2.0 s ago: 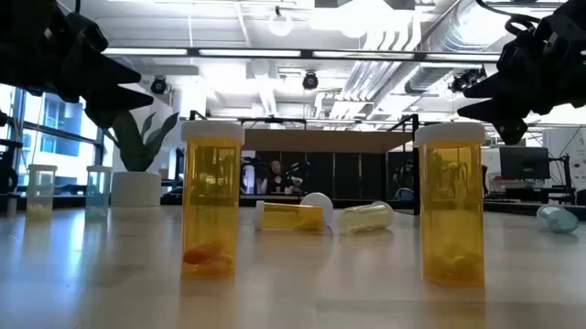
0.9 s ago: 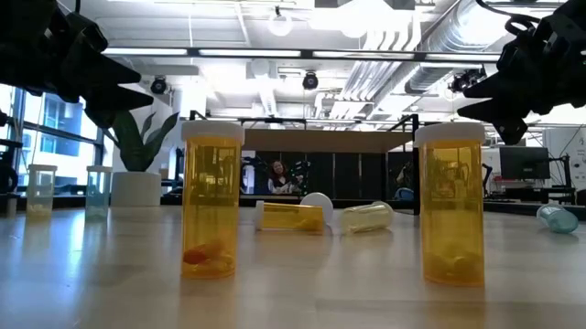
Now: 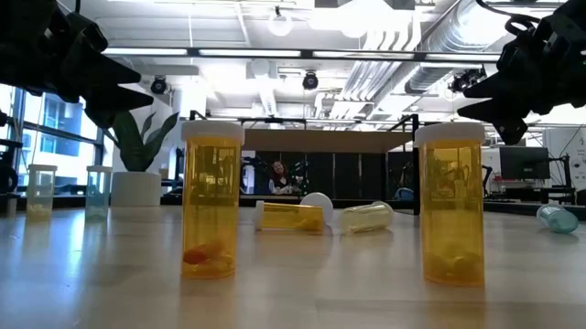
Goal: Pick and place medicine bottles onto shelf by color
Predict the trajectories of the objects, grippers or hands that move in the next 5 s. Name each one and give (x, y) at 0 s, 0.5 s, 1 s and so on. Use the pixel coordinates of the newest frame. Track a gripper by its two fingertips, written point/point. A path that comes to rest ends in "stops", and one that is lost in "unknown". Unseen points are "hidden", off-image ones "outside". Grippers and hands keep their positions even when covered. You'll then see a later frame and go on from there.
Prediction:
robot's left gripper: (153, 102)/(141, 82) (153, 102)/(141, 82) (153, 102)/(142, 82) (155, 105)/(151, 77) (160, 86)/(156, 56) (155, 41)/(146, 11) (143, 46)/(126, 14) (131, 106)/(116, 87) (123, 141)/(106, 131) (116, 167)/(98, 165) (113, 178)/(94, 179)

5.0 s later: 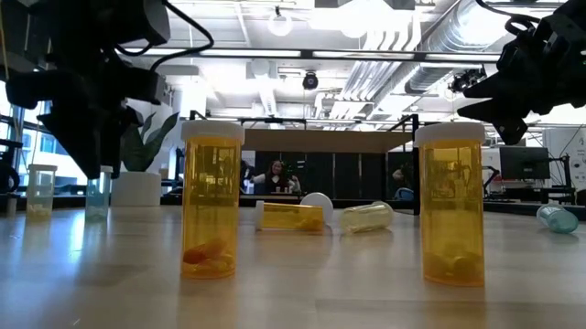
light blue pill bottle: (98, 192) (100, 191) (97, 189) (166, 115) (221, 67) (233, 75) (233, 102) (234, 113) (234, 126) stops
robot's left gripper: (113, 178)/(94, 179) (110, 178)/(100, 179) (109, 175)/(100, 175) (182, 96)/(181, 92) (220, 53)/(225, 52) (236, 70)/(243, 67) (230, 96)/(236, 95) (231, 107)/(237, 107) (232, 120)/(238, 120) (233, 120)/(240, 120) (238, 112)/(248, 112)

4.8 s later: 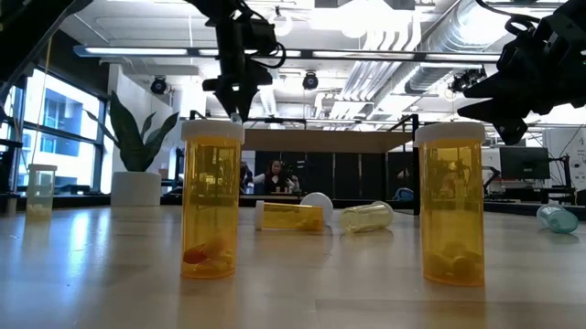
robot's left gripper: (234, 120)/(243, 121) (244, 85)/(254, 83) (235, 77)/(244, 73) (219, 80)/(227, 73) (219, 85)/(227, 74) (221, 102)/(228, 90) stops
robot's right gripper: (463, 99)/(458, 115) (463, 99)/(458, 115) (463, 99)/(458, 115) (463, 99)/(458, 115) (453, 68)/(450, 89) (451, 50)/(452, 67) (463, 38)/(467, 53) (482, 56)/(494, 65) (482, 68)/(497, 72) (485, 99)/(503, 103) (474, 131)/(492, 134)

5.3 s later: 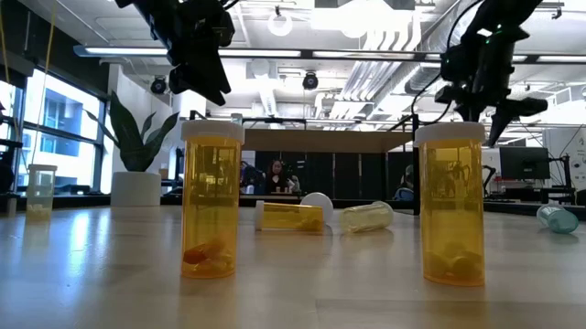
pale yellow pill bottle: hidden hidden hidden hidden hidden hidden hidden hidden (438, 108) (420, 89) (380, 53)
robot's left gripper: (223, 104)/(228, 93) (223, 104)/(227, 93) (223, 104)/(227, 93) (223, 104)/(227, 93) (223, 103)/(228, 93) (223, 103)/(227, 93) (223, 104)/(227, 93) (223, 103)/(227, 94) (225, 103)/(227, 93) (257, 76)/(260, 66) (277, 45)/(279, 22)
robot's right gripper: (473, 144)/(491, 147) (471, 158)/(491, 160) (459, 168)/(480, 171) (457, 178)/(478, 180) (454, 178)/(476, 180) (462, 188)/(484, 190) (467, 189)/(479, 190) (466, 163)/(479, 163) (446, 119)/(458, 120) (416, 76)/(426, 79) (369, 39)/(374, 48)

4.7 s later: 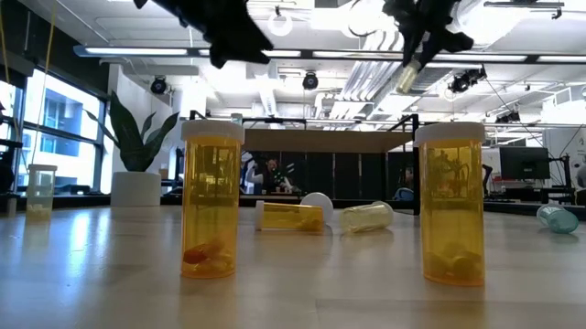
pale yellow pill bottle: (408, 77) (361, 38) hidden hidden hidden hidden hidden hidden hidden (286, 16) (280, 17)
robot's left gripper: (269, 60)/(273, 48) (279, 37)/(280, 9) (275, 16)/outside outside outside outside outside outside outside (287, 20)/(289, 10) (278, 31)/(282, 27)
robot's right gripper: (404, 67)/(413, 72) (355, 25)/(359, 37) outside/(329, 4) outside outside outside outside outside outside outside/(304, 14) outside/(307, 16)

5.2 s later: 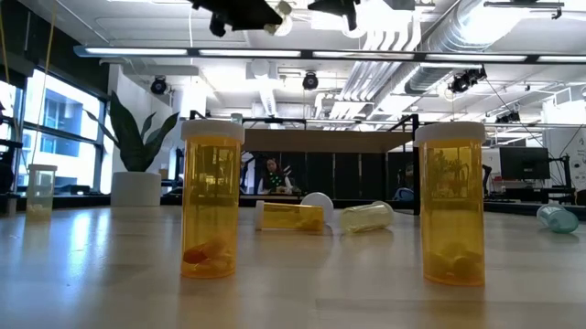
pale yellow pill bottle: (277, 17) (290, 14) (295, 5) (295, 5) (295, 4) (299, 10) (306, 20) (313, 30) (316, 31) (305, 46) (287, 72)
robot's left gripper: (276, 26)/(280, 23) (290, 22)/(295, 18) (294, 8)/(299, 3) (294, 7)/(299, 2) (295, 8)/(299, 3) (293, 18)/(300, 11) (276, 27)/(287, 19) (262, 13)/(273, 4) (245, 9)/(256, 1) (240, 20)/(251, 13) (235, 42)/(246, 34)
robot's right gripper: outside/(306, 5) outside outside outside outside outside (298, 8)/(299, 16) (309, 20)/(311, 26) (312, 22)/(316, 26) (299, 38)/(303, 43) (279, 59)/(282, 63)

